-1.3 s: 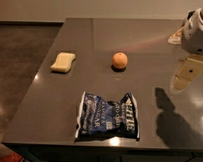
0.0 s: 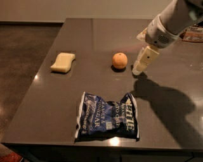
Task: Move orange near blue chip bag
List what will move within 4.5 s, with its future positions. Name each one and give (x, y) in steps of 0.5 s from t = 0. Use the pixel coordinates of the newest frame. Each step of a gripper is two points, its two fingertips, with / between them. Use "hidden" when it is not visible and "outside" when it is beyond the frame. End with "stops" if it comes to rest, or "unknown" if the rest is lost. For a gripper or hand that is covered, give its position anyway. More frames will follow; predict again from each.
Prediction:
orange: (120, 61) (120, 61) (120, 61) (120, 61) (119, 63) (118, 65) (118, 73) (118, 81) (117, 84) (119, 85)
robot gripper: (135, 73)/(138, 38) (125, 71)/(129, 39) (120, 71)/(125, 43) (117, 71)/(121, 48) (116, 68)/(118, 55) (116, 71)/(116, 57) (116, 79)/(114, 64) (116, 88)/(113, 71) (116, 91)/(113, 74) (117, 93)/(114, 76)

